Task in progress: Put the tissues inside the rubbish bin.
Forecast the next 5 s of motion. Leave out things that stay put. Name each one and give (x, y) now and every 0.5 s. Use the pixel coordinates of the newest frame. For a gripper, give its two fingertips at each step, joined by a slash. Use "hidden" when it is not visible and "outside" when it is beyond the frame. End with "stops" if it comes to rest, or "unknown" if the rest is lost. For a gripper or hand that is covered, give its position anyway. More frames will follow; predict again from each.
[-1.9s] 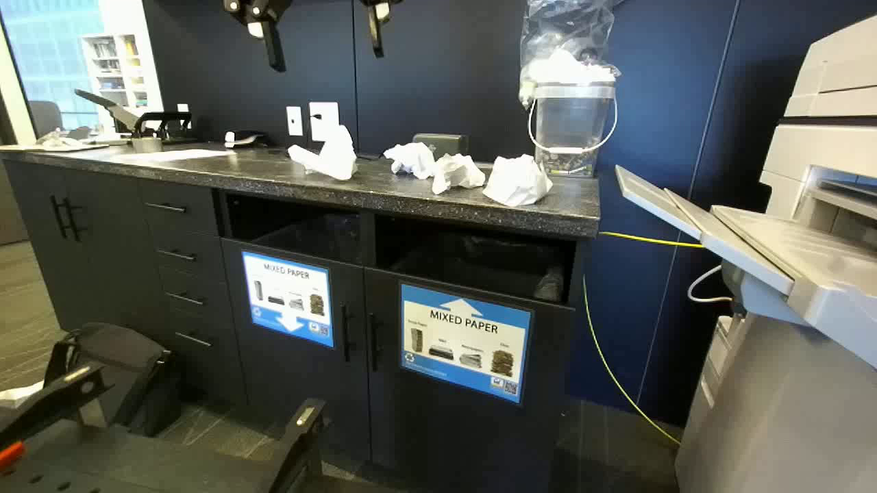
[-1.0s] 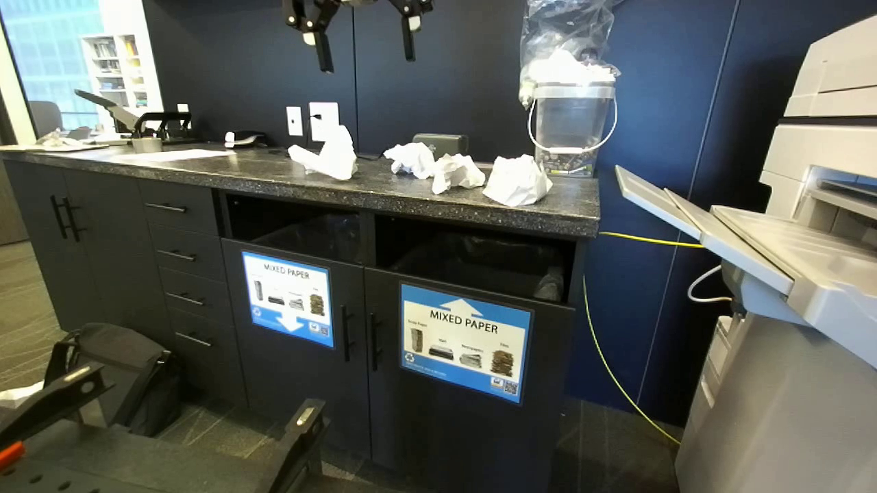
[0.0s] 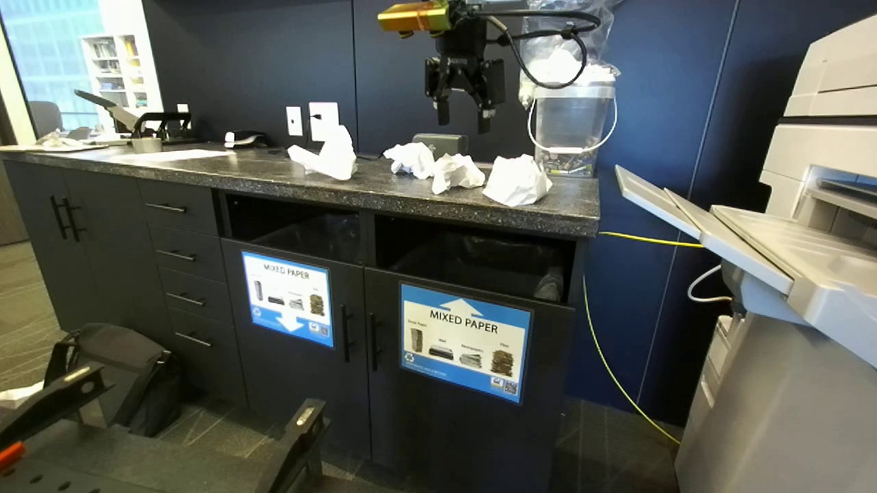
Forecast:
large crumpled white tissue: (517, 181) (517, 181) (522, 179) (525, 179) (528, 179) (539, 179) (544, 180) (522, 181) (484, 182) (421, 216) (374, 249)
gripper: (485, 133)/(447, 126) (527, 160)/(495, 152) (536, 168)/(504, 161) (533, 176)/(502, 169) (538, 182)/(506, 176) (534, 185)/(518, 182) (531, 184)/(526, 183) (523, 186)/(519, 185) (464, 188)/(459, 187) (397, 220)/(393, 219) (347, 259)/(342, 258)

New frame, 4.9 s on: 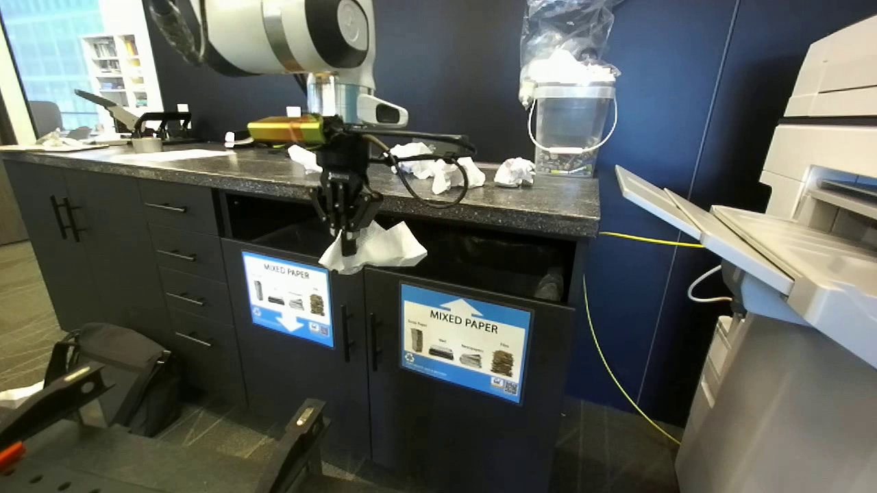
large crumpled white tissue: (374, 248) (375, 256) (386, 277) (398, 300) (413, 289) (429, 276) hidden hidden hidden hidden hidden
gripper: (351, 253)/(346, 252) (349, 274)/(343, 274) (390, 259)/(384, 258) (378, 319)/(373, 318) (392, 316)/(388, 315) (403, 304)/(398, 304) (437, 273)/(433, 273) (455, 261)/(450, 261) (465, 252)/(461, 252) (463, 253)/(459, 253) (464, 255)/(451, 253)

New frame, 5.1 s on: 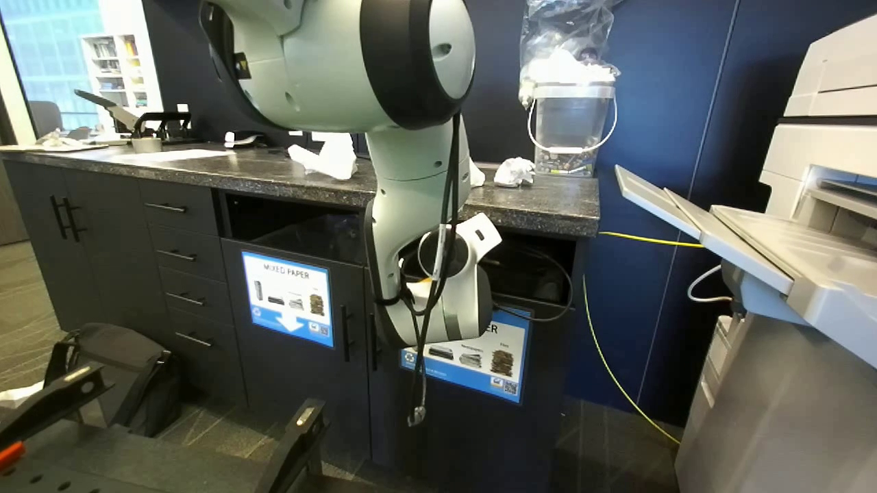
gripper: (466, 255)/(448, 252) (478, 264)/(442, 256) (484, 278)/(450, 266) (476, 269)/(442, 261) (458, 266)/(424, 262) (434, 261)/(397, 259) (415, 247)/(372, 246) (458, 215)/(408, 218) (483, 126)/(434, 137) (449, 56)/(401, 61) (433, 97)/(388, 93)

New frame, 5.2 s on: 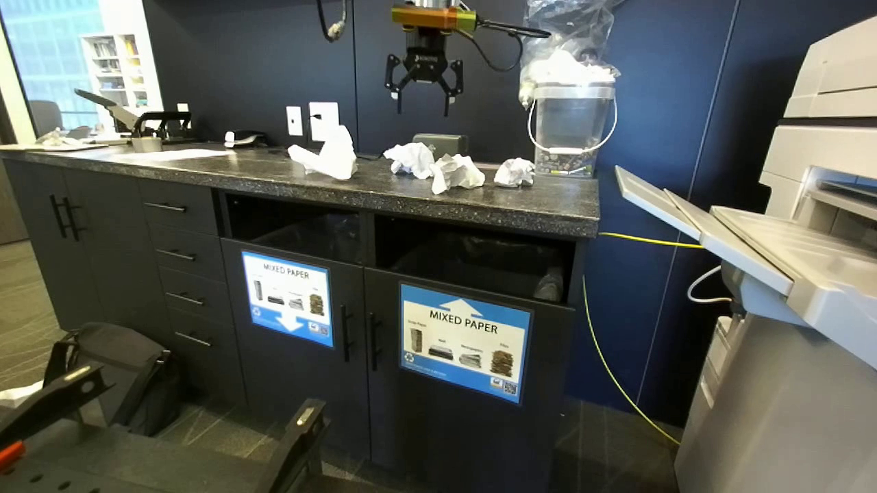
small crumpled white tissue: (458, 173) (458, 173) (458, 172) (459, 171) (460, 172) (453, 171) (453, 170) (453, 169) (448, 168) (441, 168) (434, 167)
gripper: (444, 115)/(402, 113) (457, 127)/(417, 129) (456, 152)/(417, 154) (470, 162)/(432, 164) (475, 169)/(437, 171) (473, 179)/(436, 179) (474, 179)/(436, 179) (465, 183)/(445, 183) (456, 182)/(452, 182) (455, 182)/(451, 182) (435, 182)/(430, 182)

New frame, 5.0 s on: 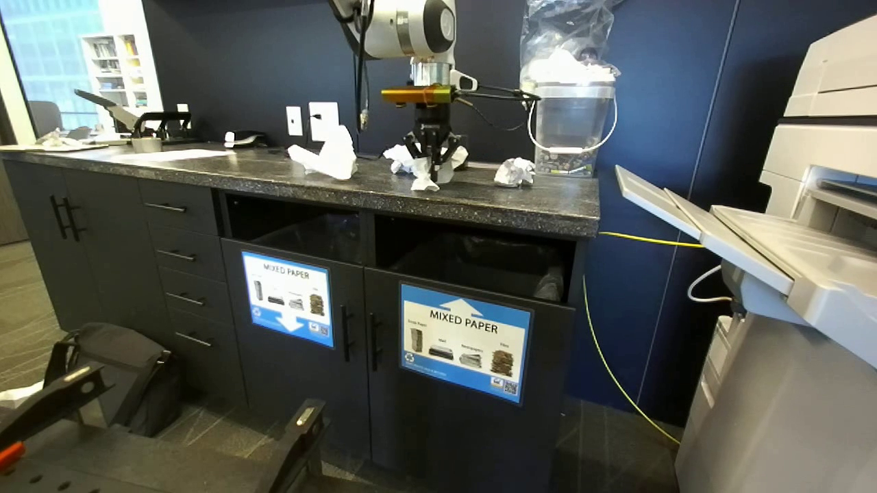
small crumpled white tissue: (434, 167) (412, 174) (389, 181) (355, 204) (315, 238) (372, 243) (383, 269) (395, 275) (410, 262) (432, 257) (457, 256)
gripper: (435, 182)/(430, 182) (410, 184)/(405, 184) (395, 192)/(389, 191) (353, 217)/(347, 217) (311, 267)/(304, 266) (380, 257)/(374, 257) (381, 289)/(376, 289) (397, 299)/(393, 299) (419, 287)/(415, 287) (437, 272)/(433, 273) (466, 270)/(461, 271)

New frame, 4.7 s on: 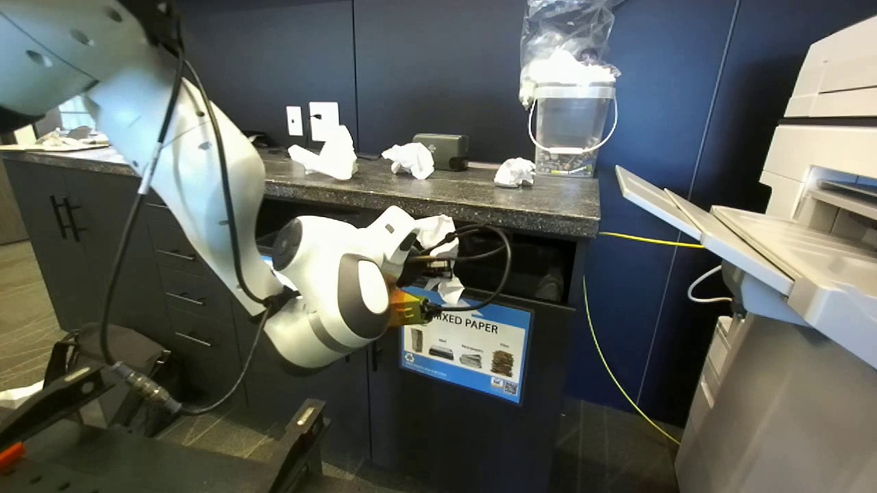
small crumpled white tissue: (440, 257) (463, 255) hidden hidden hidden hidden hidden hidden hidden hidden hidden
gripper: (447, 274)/(442, 275) (473, 264)/(469, 265) (482, 257)/(477, 258) (479, 254)/(475, 254) (486, 253)/(467, 254) (495, 252)/(458, 255) (486, 274)/(449, 275) (473, 273)/(439, 274) (453, 276)/(420, 279) (426, 265)/(393, 270) (419, 241)/(380, 249)

